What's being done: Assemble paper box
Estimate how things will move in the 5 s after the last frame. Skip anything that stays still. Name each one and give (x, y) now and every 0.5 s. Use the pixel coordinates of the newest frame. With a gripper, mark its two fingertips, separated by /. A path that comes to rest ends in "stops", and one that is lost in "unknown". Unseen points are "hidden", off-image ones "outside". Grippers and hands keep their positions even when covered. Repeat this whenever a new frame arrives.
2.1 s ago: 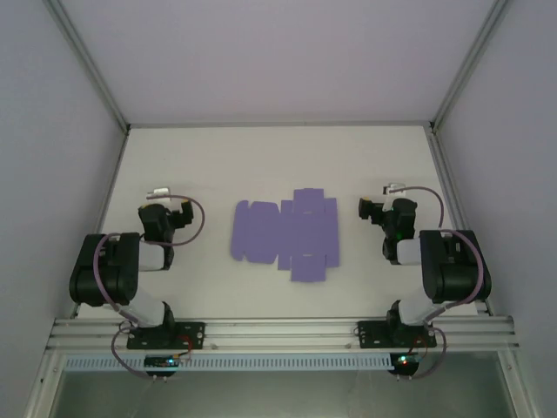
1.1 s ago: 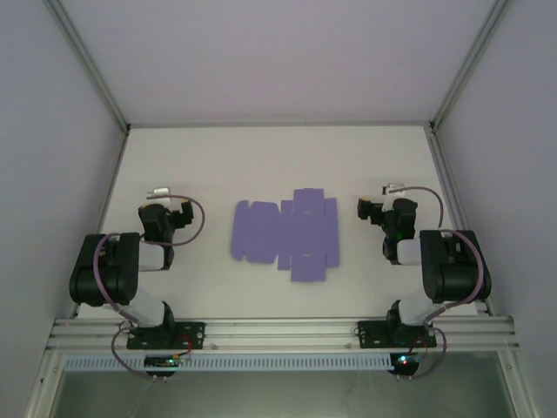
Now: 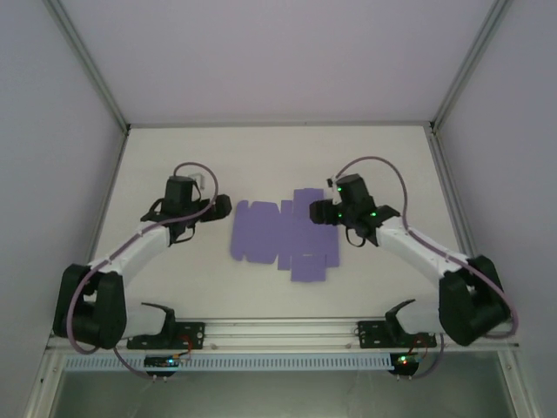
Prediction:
purple paper box: (288, 233) (288, 233) (288, 226) (282, 192) (280, 190) (279, 195) (279, 212) (280, 232) (280, 237) (276, 234) (269, 230)
robot's left gripper: (201, 205)/(227, 200) (231, 224)/(251, 217) (256, 214)/(256, 214) (243, 188)/(243, 188) (238, 191)/(239, 191) (228, 194)/(237, 192) (201, 218)/(226, 209) (225, 194)/(248, 186) (243, 184)/(262, 178) (258, 193)/(270, 189) (272, 192)/(276, 190)
robot's right gripper: (313, 207)/(332, 205) (307, 229)/(322, 228) (306, 222)/(323, 221) (335, 197)/(355, 196) (330, 199)/(335, 197) (328, 199)/(328, 199) (317, 205)/(317, 205) (301, 201)/(301, 201) (295, 199)/(295, 199) (293, 195)/(293, 195) (291, 195)/(291, 195)

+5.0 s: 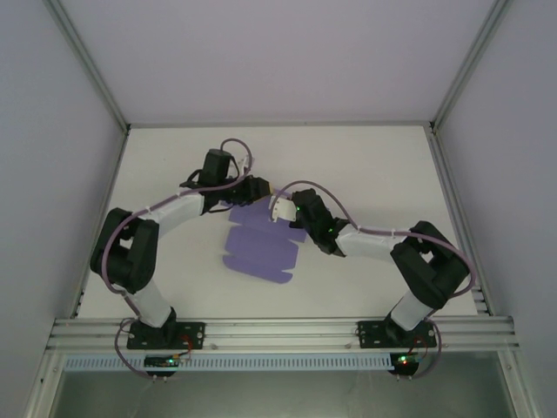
purple paper box: (269, 230) (269, 227) (270, 226) (271, 224) (272, 223) (276, 226) (279, 230) (280, 234) (281, 236) (279, 230) (281, 225)
robot's left gripper: (271, 192)/(275, 190) (251, 196)/(272, 190) (197, 217)/(222, 208) (218, 212)/(239, 210) (237, 209)/(248, 210) (242, 207)/(242, 207) (253, 214)/(253, 214) (257, 223)/(257, 223) (274, 233)/(275, 234) (246, 203)/(271, 222) (192, 190)/(220, 186)
robot's right gripper: (291, 195)/(291, 195) (293, 192)/(293, 192) (307, 191)/(307, 191) (306, 192)/(306, 192) (304, 194)/(304, 194) (306, 193)/(306, 193) (310, 191)/(310, 191) (305, 197)/(305, 197) (302, 199)/(302, 199) (301, 194)/(301, 194) (290, 187)/(290, 186)

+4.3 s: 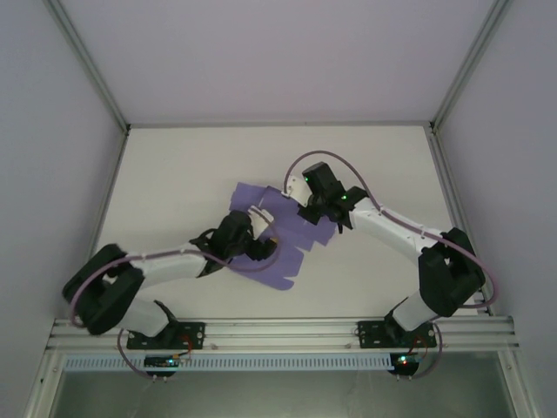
purple paper box: (278, 233) (280, 227) (282, 221) (283, 217) (287, 219) (289, 223) (292, 227) stops
robot's left gripper: (260, 222)/(277, 238) (213, 195)/(241, 201) (186, 195)/(212, 185) (204, 193)/(228, 188) (237, 196)/(246, 197) (263, 205)/(263, 205) (254, 206)/(269, 214) (209, 185)/(237, 186) (231, 211)/(247, 213) (248, 211)/(261, 217) (258, 210)/(268, 215)
robot's right gripper: (301, 199)/(301, 199) (295, 188)/(295, 188) (287, 186)/(287, 186) (291, 186)/(291, 186) (291, 189)/(291, 189) (296, 192)/(296, 192) (298, 197)/(298, 197) (297, 199)/(297, 198) stops

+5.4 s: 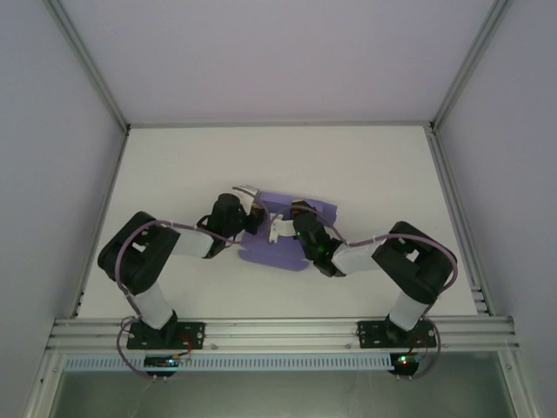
purple paper box: (286, 228) (286, 227) (285, 226) (285, 221) (278, 222) (275, 221) (274, 220) (273, 219) (275, 217) stops
robot's left gripper: (262, 206)/(266, 207) (264, 199)/(266, 199) (264, 199)/(266, 200) (267, 197)/(267, 197) (257, 201)/(257, 201) stops
robot's right gripper: (295, 201)/(295, 201) (295, 201)/(295, 201) (294, 202)/(294, 202) (295, 204)/(297, 196) (319, 192)/(347, 171) (308, 193)/(336, 178) (294, 190)/(322, 177) (301, 192)/(332, 182) (318, 223)/(344, 221) (317, 216)/(342, 216) (304, 201)/(328, 199)

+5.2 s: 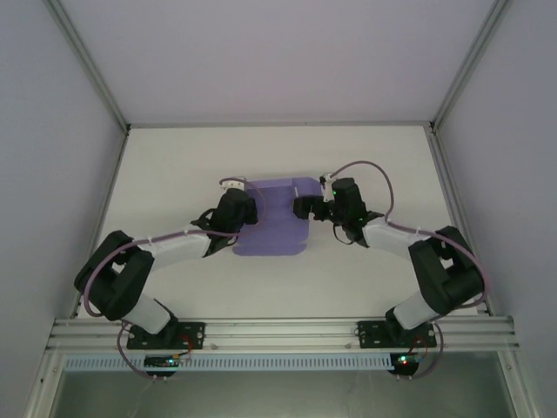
robot's right gripper: (295, 201)/(319, 199) (293, 200)/(321, 198) (323, 195)/(351, 192) (332, 200)/(351, 195) (302, 204)/(311, 198) (287, 202)/(296, 196) (290, 196)/(300, 192) (295, 191)/(295, 191) (294, 193)/(307, 190) (298, 191)/(304, 190) (306, 187)/(308, 187)

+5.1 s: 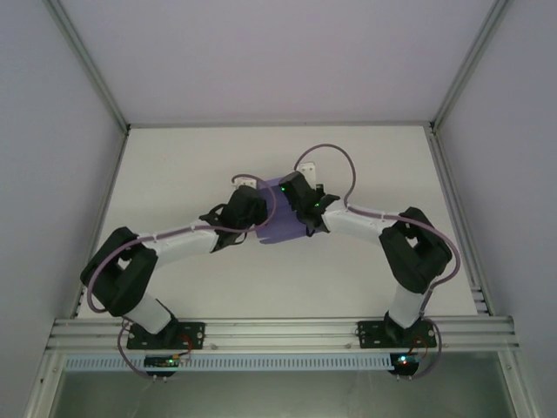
purple paper box: (285, 209) (283, 213) (272, 224) (270, 252) (278, 252) (277, 249) (274, 247) (274, 247) (269, 239) (266, 228) (281, 228)
robot's left gripper: (262, 202)/(263, 202) (260, 201)/(260, 201) (260, 199)/(261, 200) (265, 235)/(265, 236) (274, 235)/(275, 236) (264, 218)/(268, 227) (268, 197)/(284, 225) (212, 162)/(246, 173) (188, 210)/(220, 209) (186, 209)/(219, 207) (192, 207)/(224, 206)
robot's right gripper: (307, 186)/(309, 186) (290, 192)/(316, 184) (317, 185)/(348, 179) (344, 208)/(374, 210) (351, 209)/(380, 213) (353, 209)/(382, 213) (349, 209)/(377, 212) (299, 224)/(320, 207) (268, 237)/(274, 218) (286, 222)/(291, 218) (300, 240)/(314, 240)

